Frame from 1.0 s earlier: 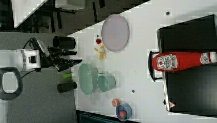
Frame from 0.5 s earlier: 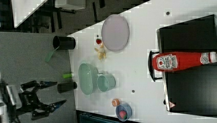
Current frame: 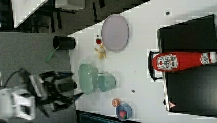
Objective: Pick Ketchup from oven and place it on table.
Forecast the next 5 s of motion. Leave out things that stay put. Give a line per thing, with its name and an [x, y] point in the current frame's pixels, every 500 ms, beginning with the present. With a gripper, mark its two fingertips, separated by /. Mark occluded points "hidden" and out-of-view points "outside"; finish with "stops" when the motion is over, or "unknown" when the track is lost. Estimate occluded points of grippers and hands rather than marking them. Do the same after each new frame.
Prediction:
red plush ketchup bottle: [182, 61] [182, 61] [182, 60] [181, 58] [179, 57] [151, 56] [112, 54] [99, 56] [122, 63] [130, 65] [135, 66]
black robot gripper: [74, 74]/[84, 93] [121, 58]/[129, 80] [162, 57]/[163, 81] [166, 54]/[168, 74] [164, 52]/[166, 71] [139, 53]/[142, 69] [102, 55]/[109, 67] [92, 58]/[99, 68] [116, 64]/[120, 74] [115, 62]/[121, 72] [103, 58]/[110, 70]

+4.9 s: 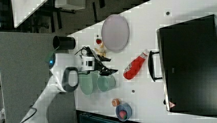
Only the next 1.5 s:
black robot gripper: [111, 60]/[118, 70] [79, 54]/[87, 67] [70, 53]/[78, 68] [71, 55]/[79, 70]

